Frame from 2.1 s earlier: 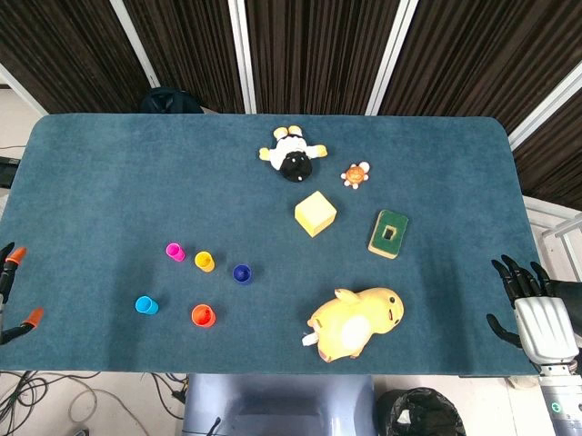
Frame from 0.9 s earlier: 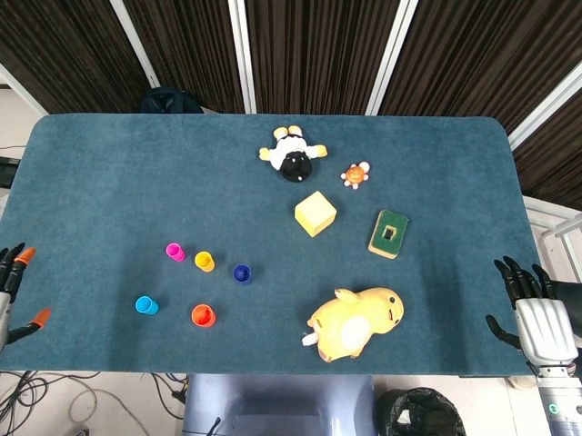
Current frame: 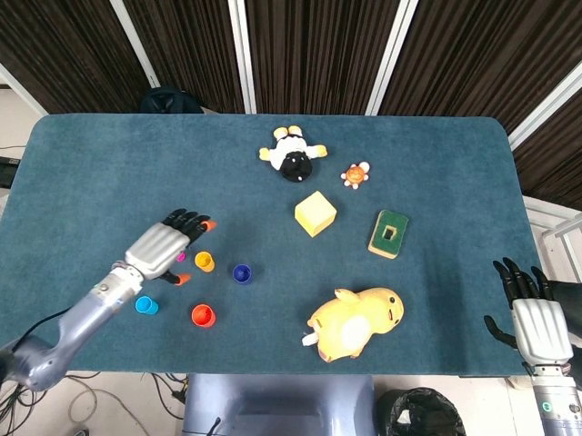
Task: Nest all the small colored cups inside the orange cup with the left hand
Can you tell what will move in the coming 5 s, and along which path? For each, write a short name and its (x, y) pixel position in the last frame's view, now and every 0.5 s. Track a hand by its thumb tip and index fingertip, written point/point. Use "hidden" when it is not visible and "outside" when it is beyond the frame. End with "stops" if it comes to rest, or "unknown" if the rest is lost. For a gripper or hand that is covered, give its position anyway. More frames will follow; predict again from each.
dark blue cup: (243, 274) (243, 274) (243, 274) (244, 274) (247, 272) (219, 281) (202, 307) (199, 312) stops
left robot hand: (189, 276)/(215, 223) (224, 285)/(249, 248) (236, 286)/(254, 263) (237, 282)/(252, 263) (240, 280)/(255, 263) (211, 289)/(226, 269) (192, 315)/(208, 295) (189, 320)/(206, 300) (191, 317)/(211, 294) (193, 303)/(221, 265) (195, 282)/(221, 239)
right robot hand: (486, 317)/(495, 263) (489, 315)/(499, 261) (493, 313)/(505, 259) stops

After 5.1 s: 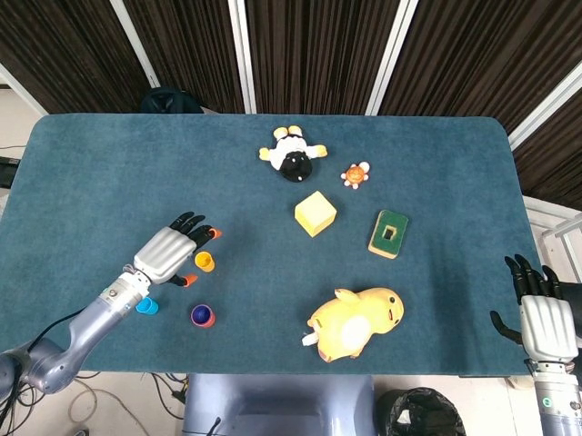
yellow cup: (205, 262) (205, 262) (205, 262) (207, 266) (212, 282) (201, 307) (198, 313) stops
left robot hand: (195, 277)/(220, 234) (193, 276)/(213, 243) (198, 274)/(212, 251) (202, 275)/(214, 256) (206, 292)/(219, 272) (194, 316)/(209, 297) (190, 321)/(211, 296) (182, 324)/(215, 285) (144, 322)/(165, 290) (128, 326)/(145, 298) (135, 315)/(149, 289)

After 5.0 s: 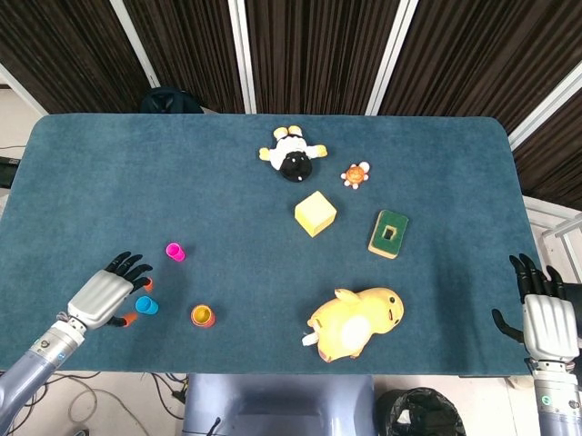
light blue cup: (146, 305) (146, 305) (147, 306) (154, 300) (186, 300) (198, 306) (200, 310) (201, 314) stops
left robot hand: (135, 315)/(149, 289) (131, 319)/(145, 292) (139, 315)/(151, 296) (148, 309)/(157, 290) (178, 309)/(190, 290) (190, 314)/(202, 296) (191, 319)/(204, 301) (191, 315)/(209, 286) (188, 300)/(214, 254) (179, 274)/(197, 235) (176, 263)/(187, 235)

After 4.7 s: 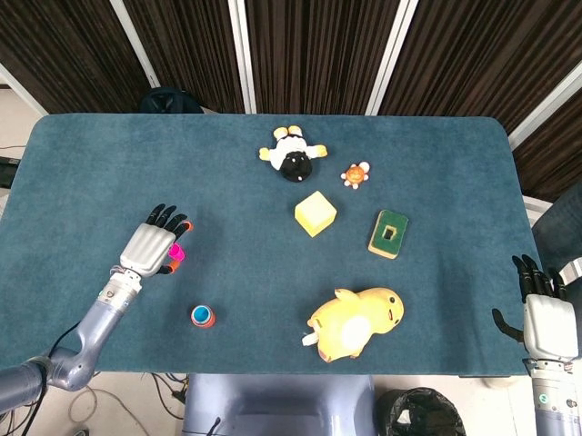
pink cup: (176, 252) (176, 252) (175, 252) (182, 254) (203, 272) (211, 304) (204, 312) stops
left robot hand: (177, 263)/(191, 228) (176, 263)/(183, 242) (171, 260)/(176, 243) (178, 261)/(183, 245) (197, 279)/(204, 262) (203, 311)/(216, 294) (197, 319)/(209, 303) (189, 320)/(203, 300) (182, 315)/(202, 281) (143, 310)/(155, 263) (91, 306)/(85, 253)
right robot hand: (495, 311)/(514, 257) (497, 310)/(517, 257) (496, 310)/(517, 257) (496, 309)/(517, 256) (496, 309)/(517, 256) (497, 309)/(519, 256) (498, 308)/(520, 255) (498, 307)/(520, 255) (492, 309)/(512, 256) (481, 314)/(494, 260) (470, 321)/(475, 265)

